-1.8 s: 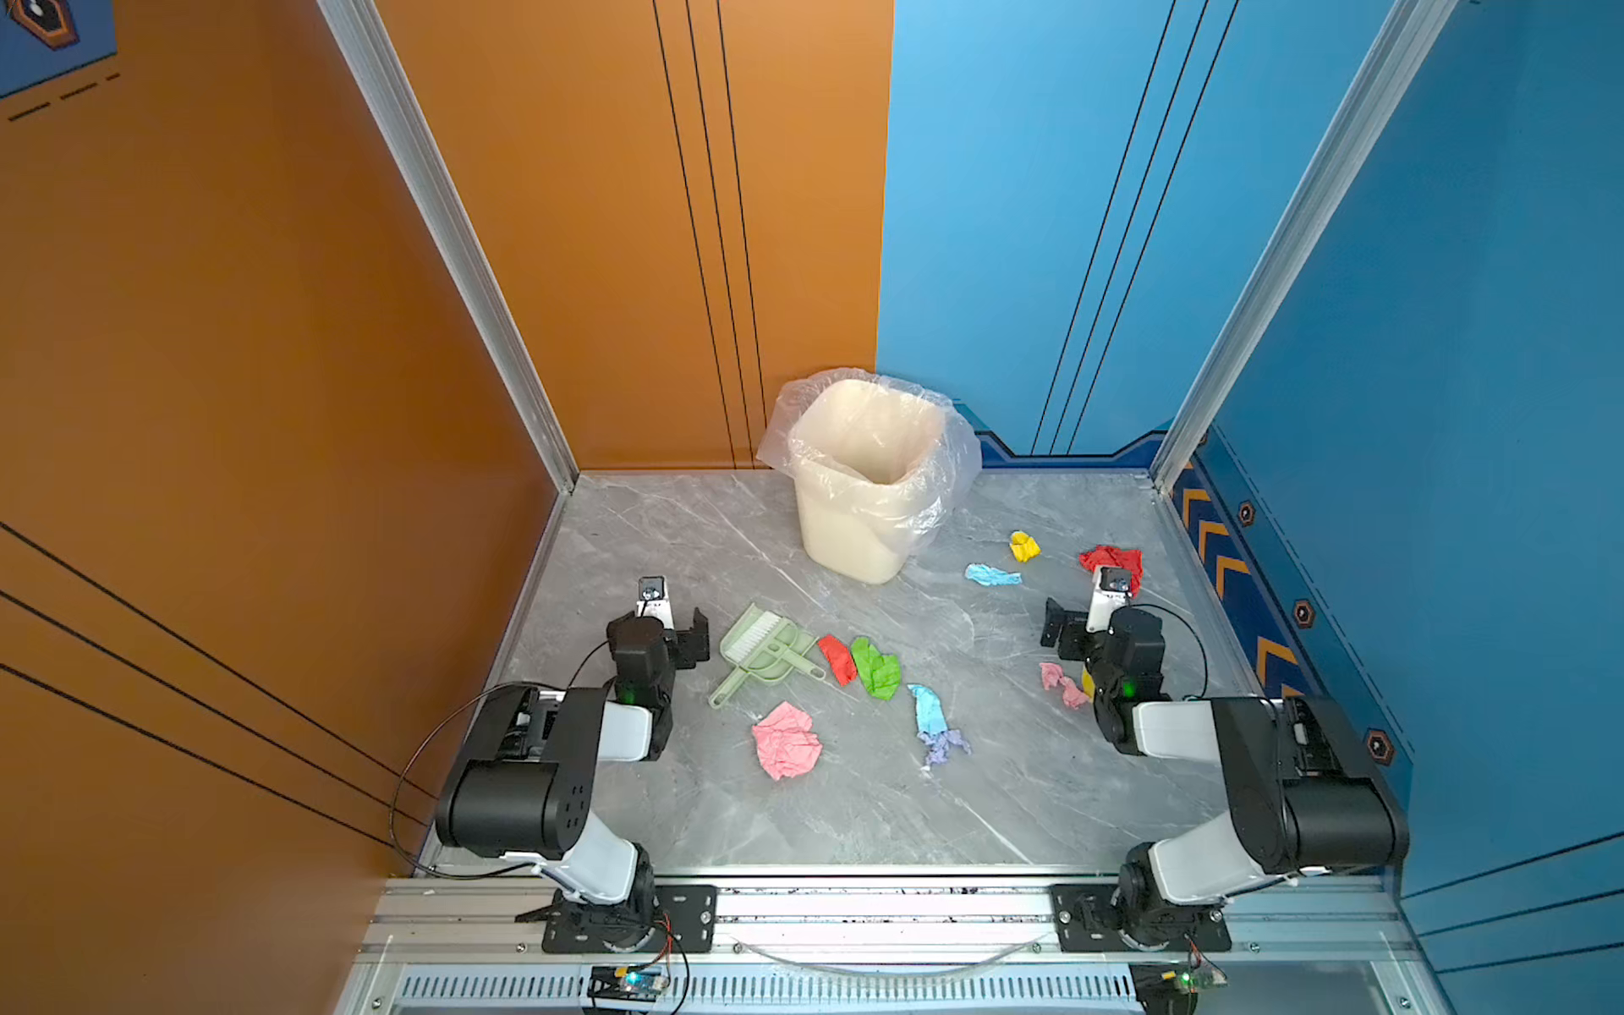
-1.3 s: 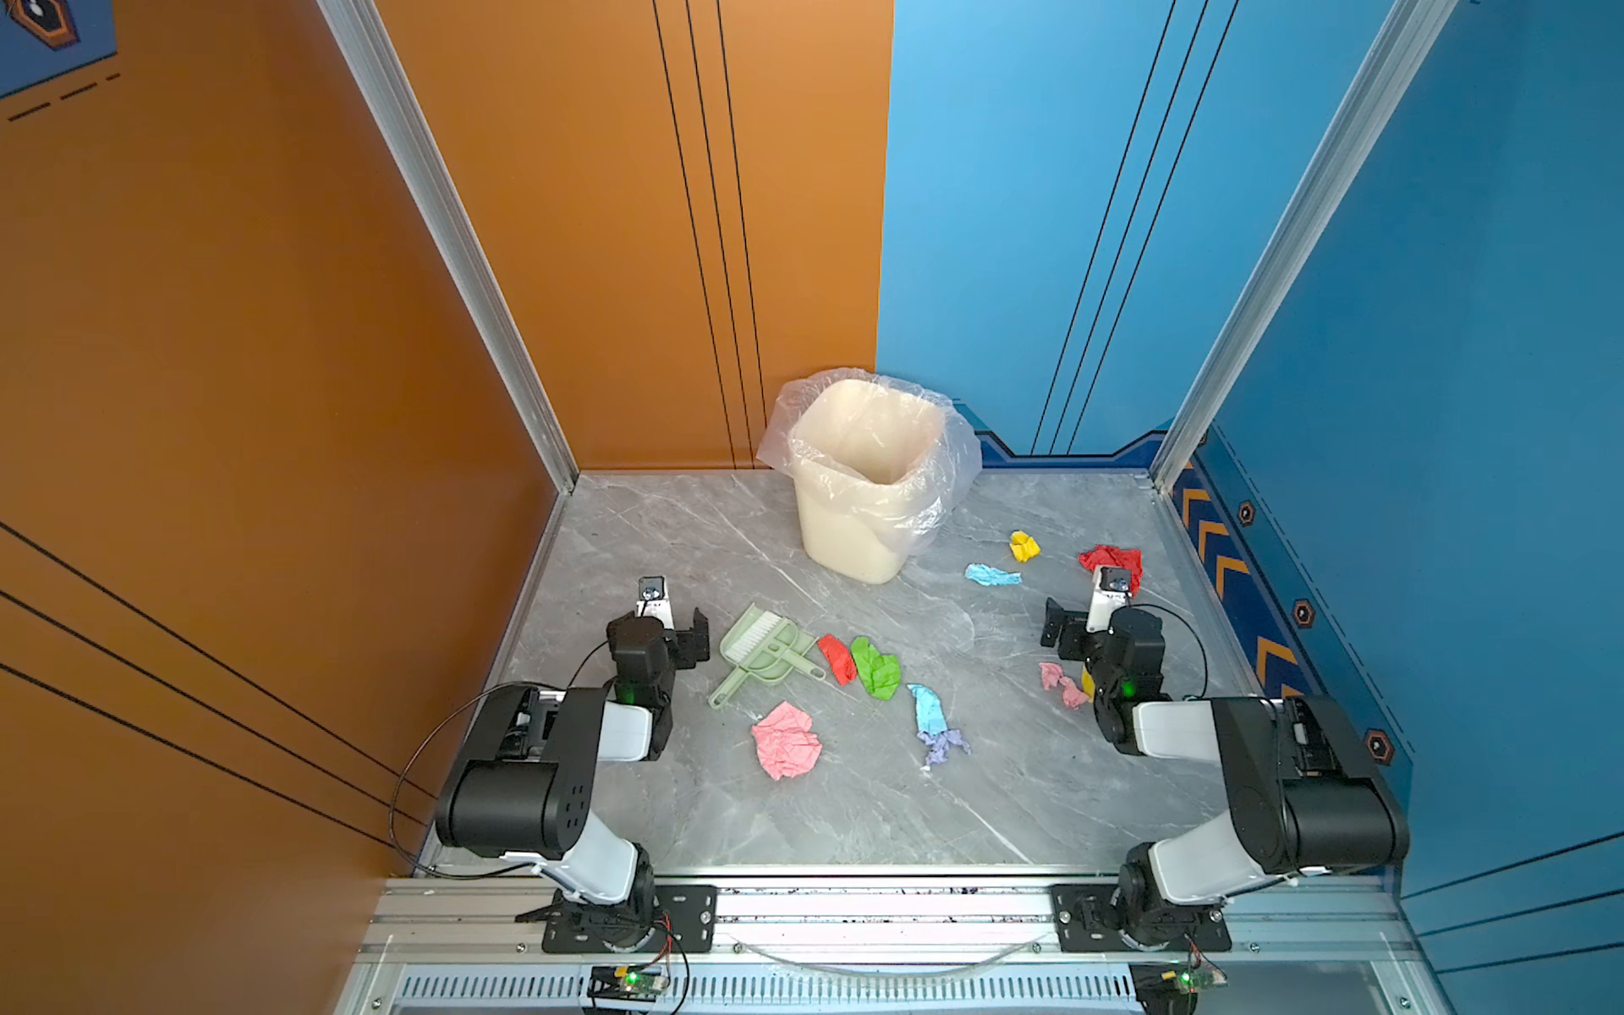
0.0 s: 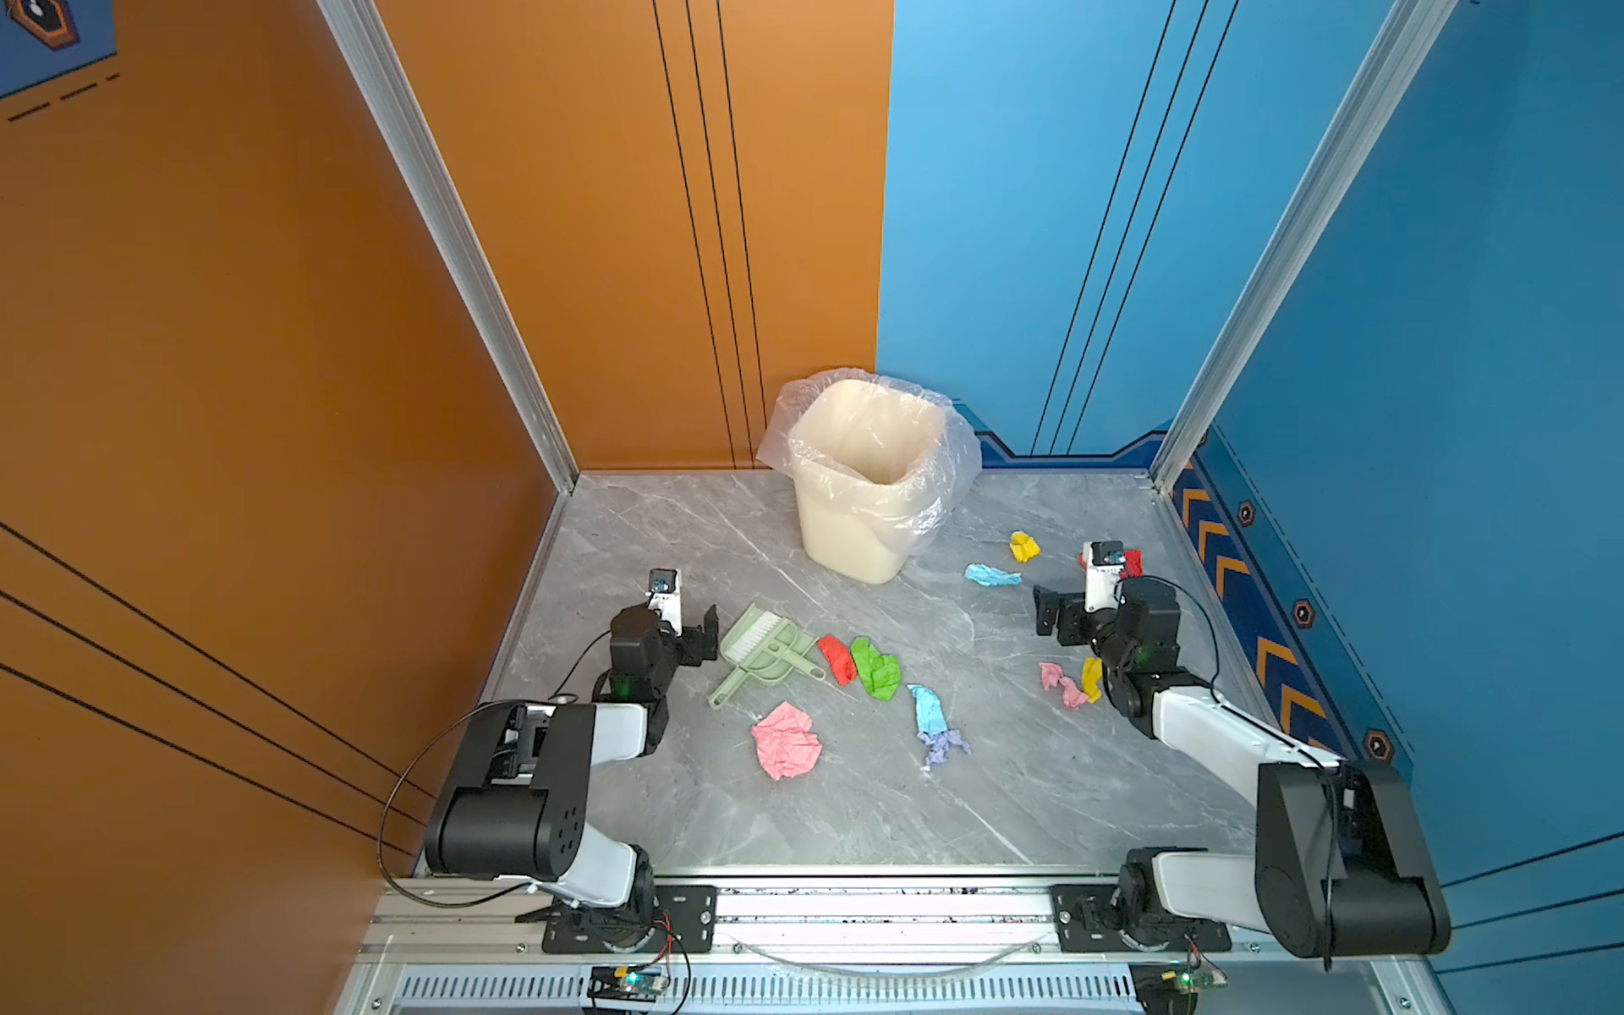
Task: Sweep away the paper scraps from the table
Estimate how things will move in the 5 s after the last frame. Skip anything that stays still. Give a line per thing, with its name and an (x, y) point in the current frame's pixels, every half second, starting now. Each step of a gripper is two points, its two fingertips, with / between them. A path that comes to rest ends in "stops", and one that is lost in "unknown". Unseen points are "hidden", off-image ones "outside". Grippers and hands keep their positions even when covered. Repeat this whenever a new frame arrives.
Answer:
robot's left gripper: (656, 604)/(714, 610) (664, 582)/(723, 594) (719, 572)/(764, 615) (756, 570)/(768, 633) (780, 564)/(774, 627) (788, 569)/(774, 630) (795, 600)/(772, 659) (787, 599)/(758, 653) (780, 603)/(751, 655) stops
robot's right gripper: (1035, 589)/(1096, 585) (991, 610)/(1043, 590) (960, 629)/(1005, 599) (951, 642)/(995, 609) (947, 644)/(992, 612) (948, 639)/(997, 612) (945, 632)/(993, 605) (933, 626)/(980, 600) (920, 629)/(967, 600) stops

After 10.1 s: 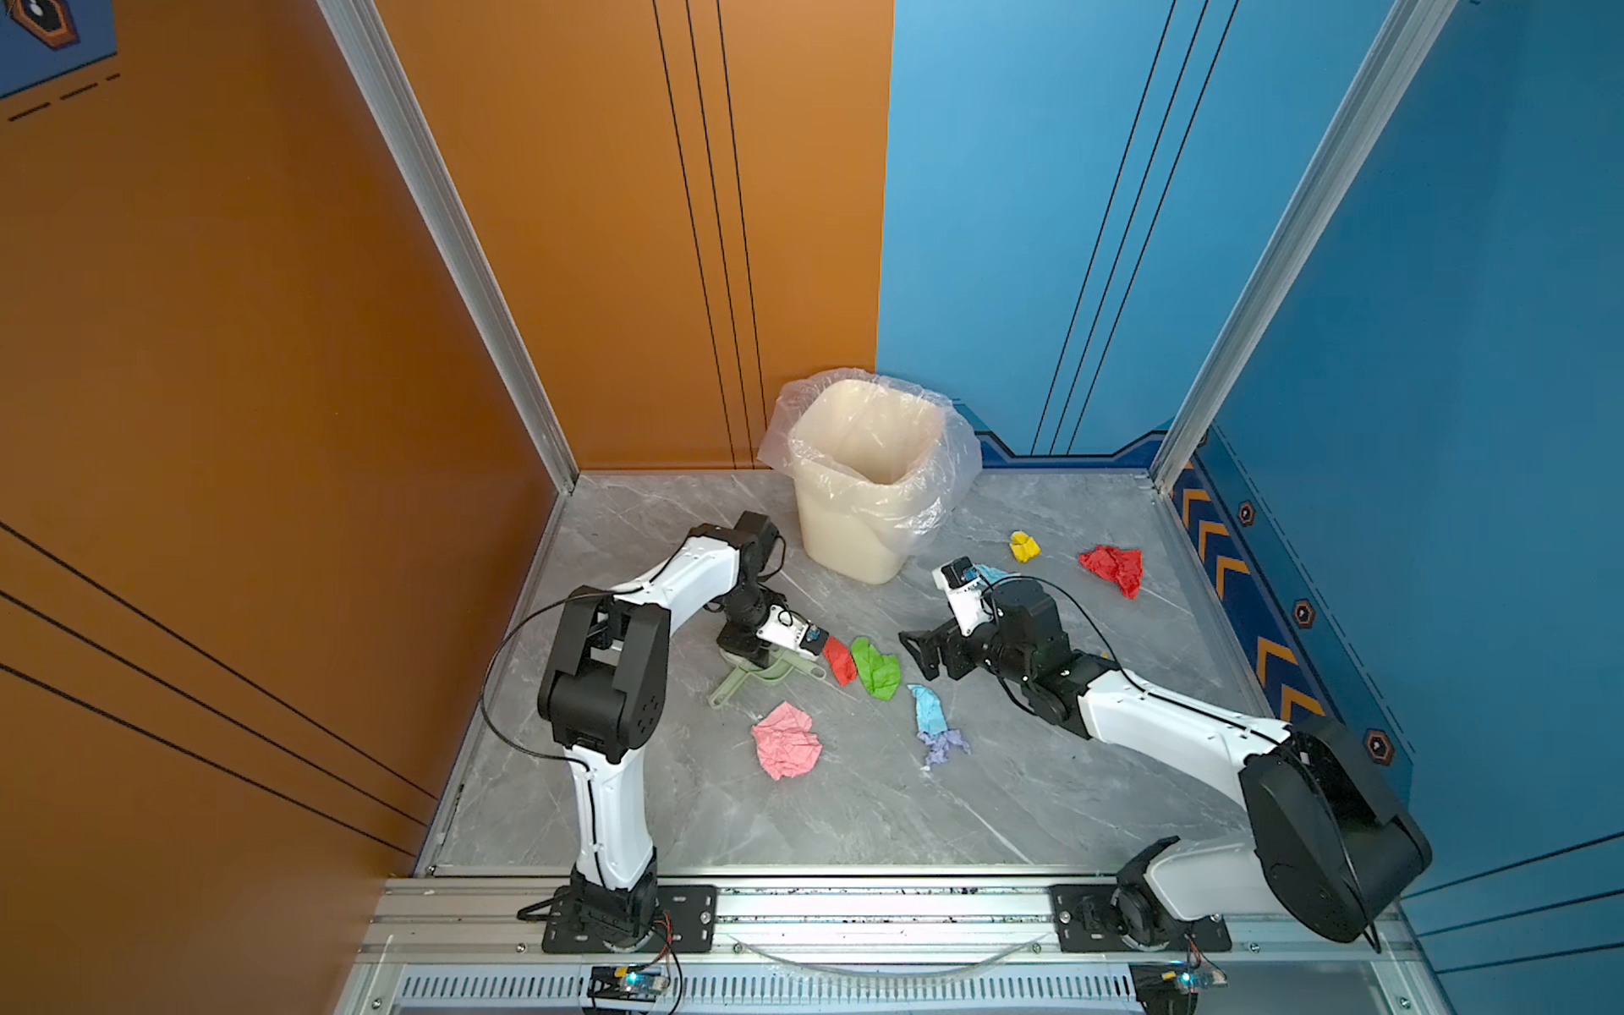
green hand brush: (771, 645) (771, 645) (771, 645) (771, 645) (771, 645) (773, 645) (777, 640) (791, 619) (820, 613) (850, 624) (860, 632)
robot's left gripper: (777, 641)/(763, 666) (777, 640)/(764, 665) (780, 638)/(767, 662) (782, 638)/(770, 661) (781, 640)/(771, 661) (782, 643)/(772, 662) (782, 643)/(776, 656) (791, 626)/(786, 640) (822, 600)/(820, 614) (853, 615)/(851, 629) (863, 624)/(861, 638)
robot's right gripper: (901, 636)/(949, 607) (901, 637)/(948, 608) (901, 638)/(948, 608) (900, 637)/(948, 607) (899, 637)/(946, 607) (899, 637)/(946, 607) (899, 637)/(946, 607) (888, 642)/(925, 602) (888, 646)/(908, 596) (886, 638)/(900, 585) (879, 639)/(891, 590)

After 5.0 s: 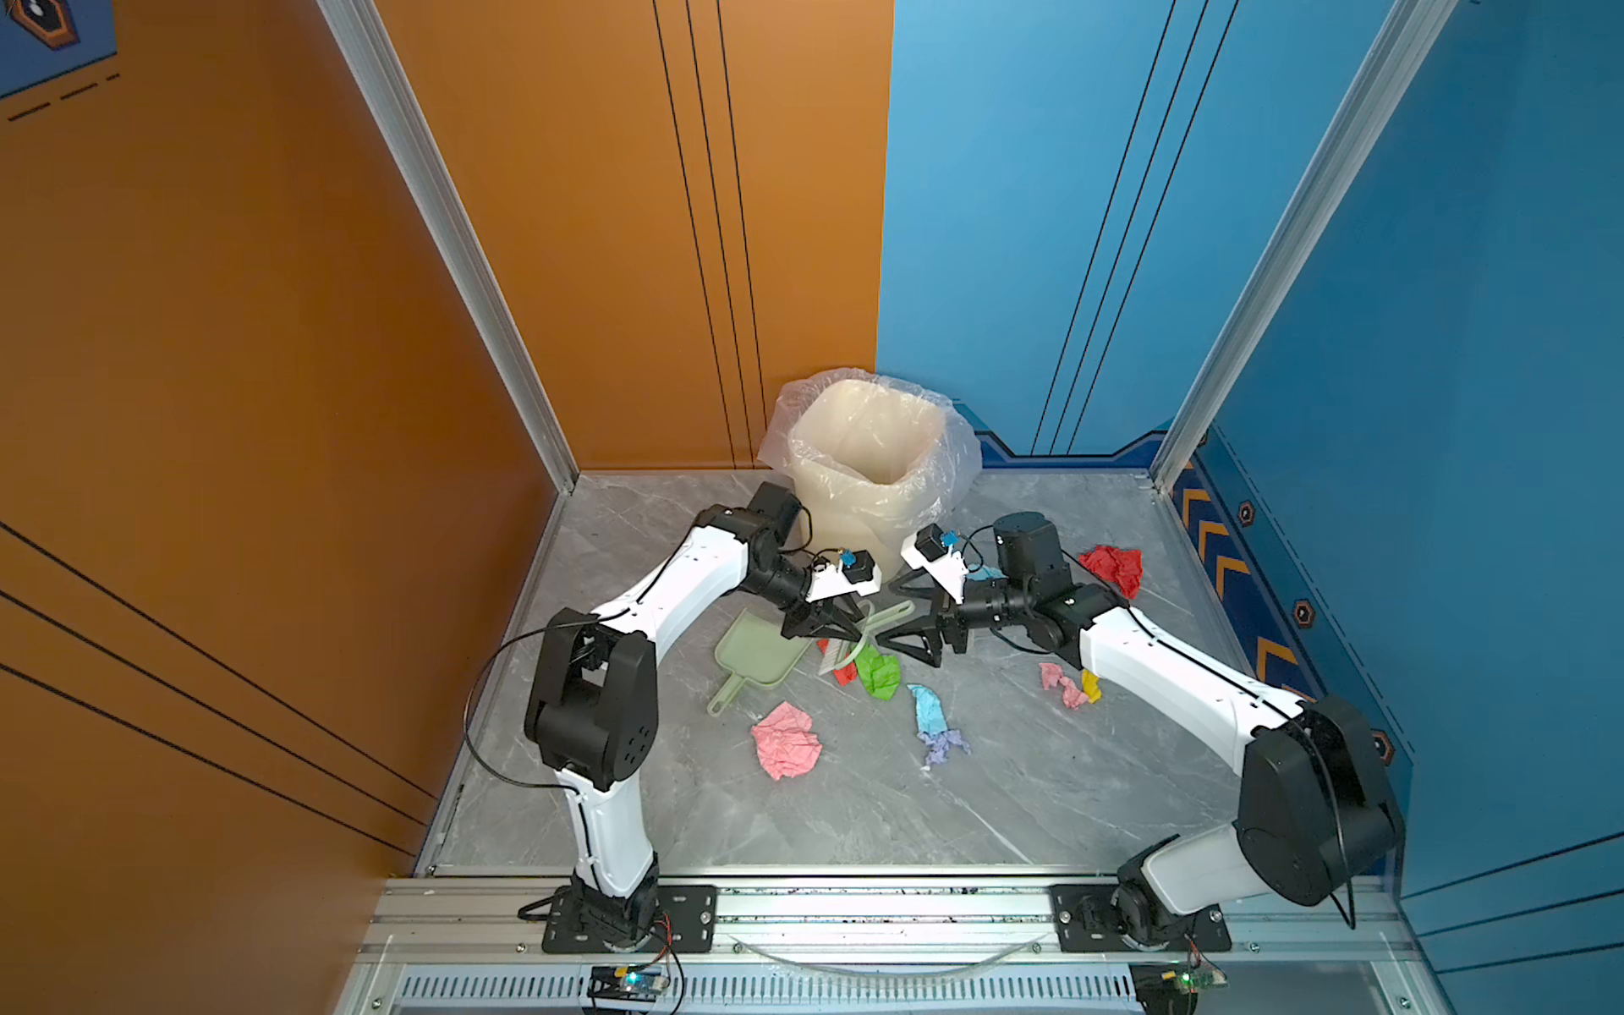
green hand brush: (860, 632) (863, 632) (863, 632) (863, 632) (863, 632) (863, 634) (863, 634) (876, 634) (899, 632) (915, 625) (920, 621)
robot's left gripper: (863, 624)/(861, 638) (866, 624)/(864, 638) (866, 624)/(864, 638) (868, 625)/(866, 639) (868, 625)/(866, 639) (867, 627)/(865, 641) (867, 627)/(865, 641) (862, 601)/(855, 657) (809, 576)/(836, 615) (771, 626)/(826, 645) (730, 664)/(794, 677)
robot's right gripper: (879, 639)/(891, 590) (871, 632)/(880, 588) (872, 638)/(879, 596) (873, 640)/(879, 606) (874, 635)/(877, 612) (876, 629)/(878, 615) (876, 627)/(878, 616) (879, 630)/(881, 619) (907, 622)/(910, 612) (937, 617)/(942, 607) (931, 619)/(936, 611)

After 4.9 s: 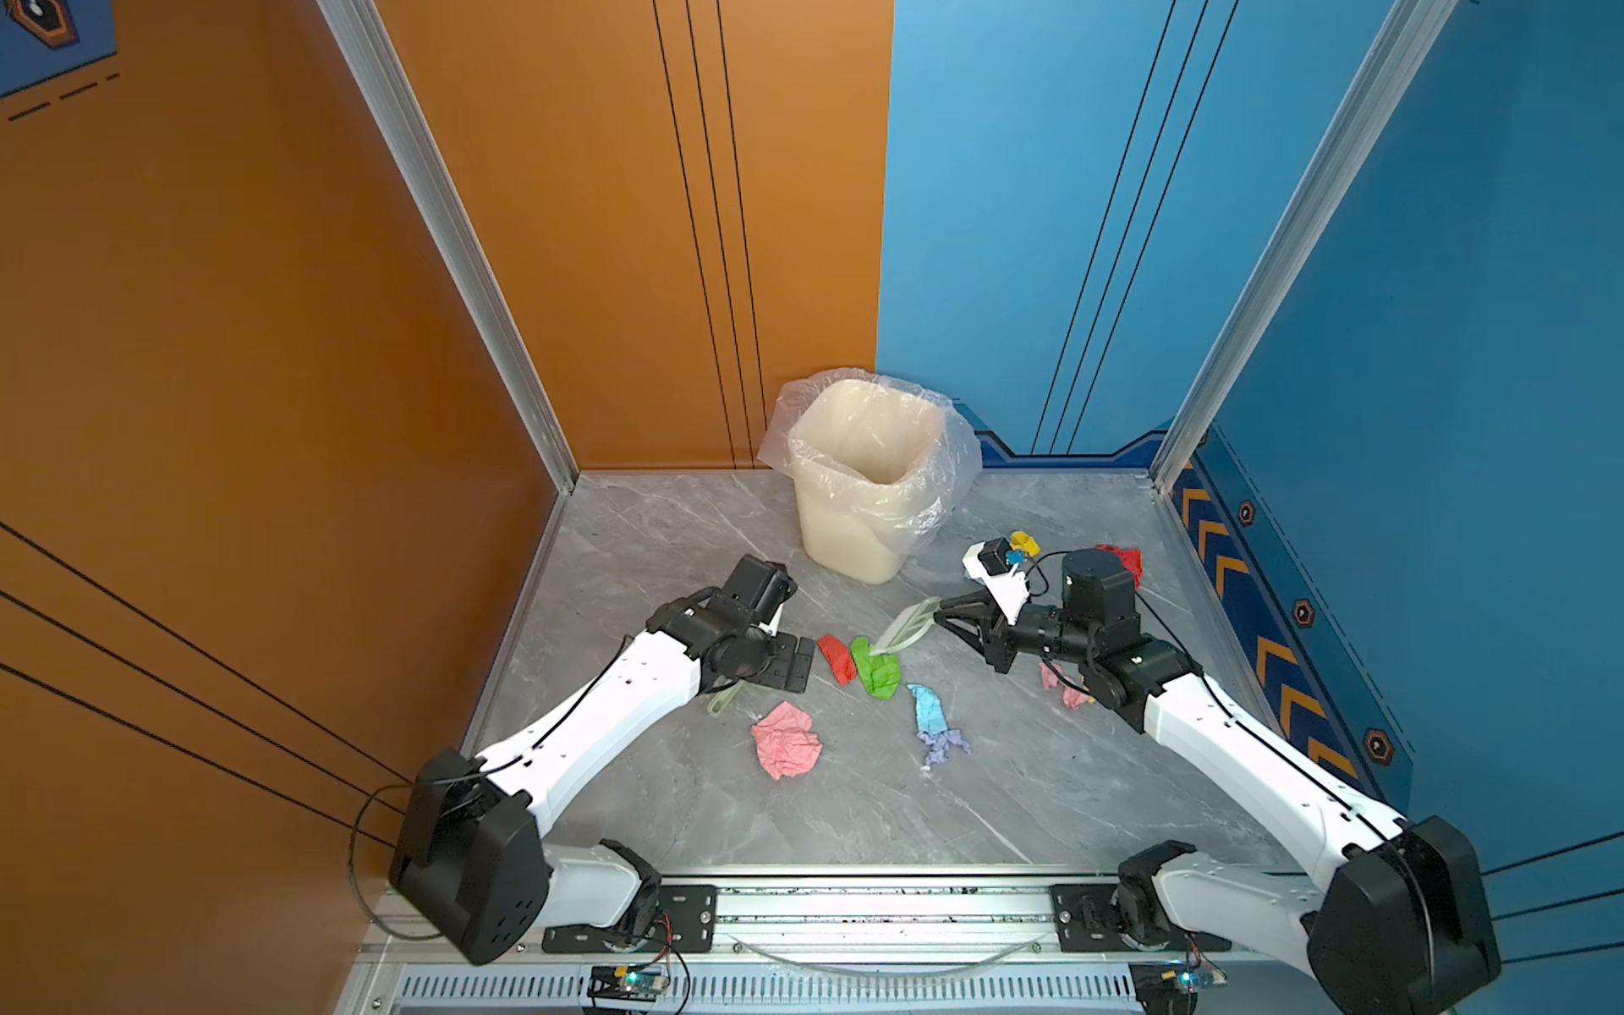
green hand brush: (924, 619) (907, 627) (886, 637) stops
robot's left gripper: (741, 653)/(804, 667) (700, 676)/(763, 679) (697, 684)/(757, 685) (695, 688)/(756, 689) (692, 689)/(754, 692) (696, 690)/(756, 697) (704, 681)/(761, 691) (711, 687)/(765, 699) (715, 690)/(766, 700) (725, 701)/(777, 708) (733, 716)/(785, 717)
robot's right gripper: (935, 616)/(941, 608) (921, 621)/(927, 612) (901, 631)/(908, 622) (896, 633)/(904, 624) stops

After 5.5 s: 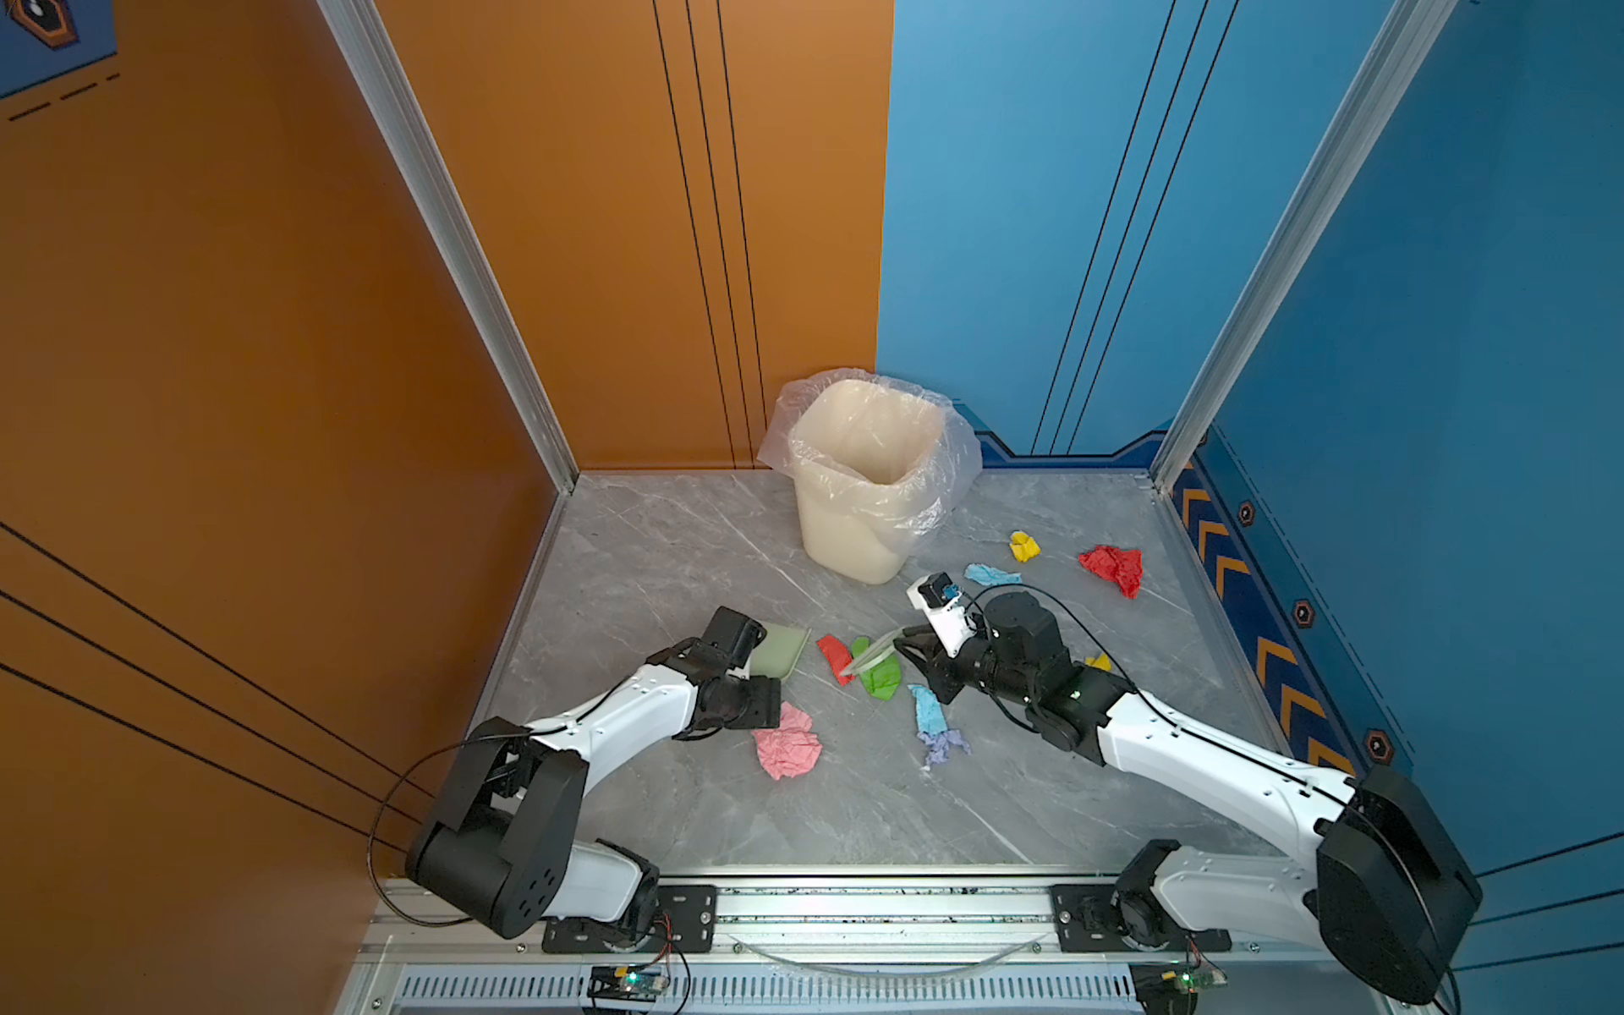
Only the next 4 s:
green hand brush: (886, 650) (886, 650) (886, 650) (886, 652) (886, 652) (886, 652) (886, 652) (884, 658) (863, 690)
robot's right gripper: (896, 642)/(904, 635) (897, 643)/(905, 636) (897, 646)/(905, 638) (898, 647)/(905, 639) (898, 649)/(906, 641) (897, 648)/(905, 640) (897, 647)/(905, 639) (897, 647)/(905, 640) (874, 688)/(879, 678)

